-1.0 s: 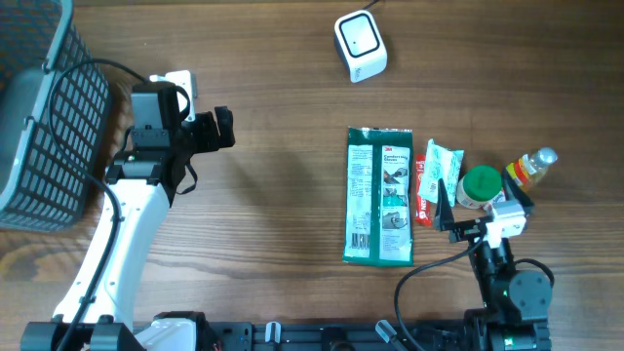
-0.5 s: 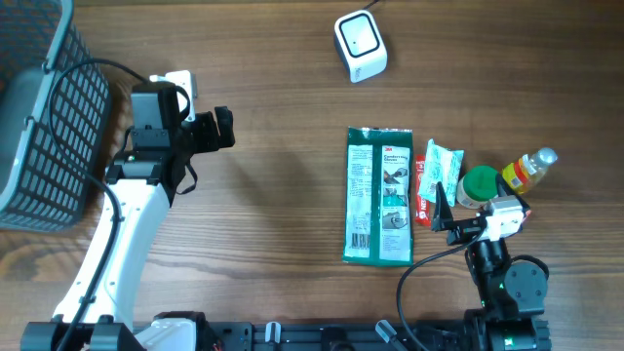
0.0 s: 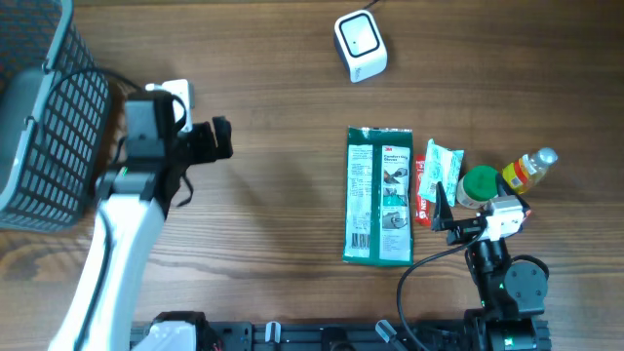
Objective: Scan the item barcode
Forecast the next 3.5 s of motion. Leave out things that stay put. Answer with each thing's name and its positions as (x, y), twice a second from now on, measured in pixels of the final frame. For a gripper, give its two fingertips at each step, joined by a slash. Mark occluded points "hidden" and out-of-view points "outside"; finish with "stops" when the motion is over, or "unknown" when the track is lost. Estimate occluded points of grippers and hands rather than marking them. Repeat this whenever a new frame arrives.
robot's left gripper: (177, 131)/(226, 126) (109, 197)/(179, 200) (128, 172)/(190, 179) (159, 190)/(206, 182) (164, 186)/(216, 186) stops

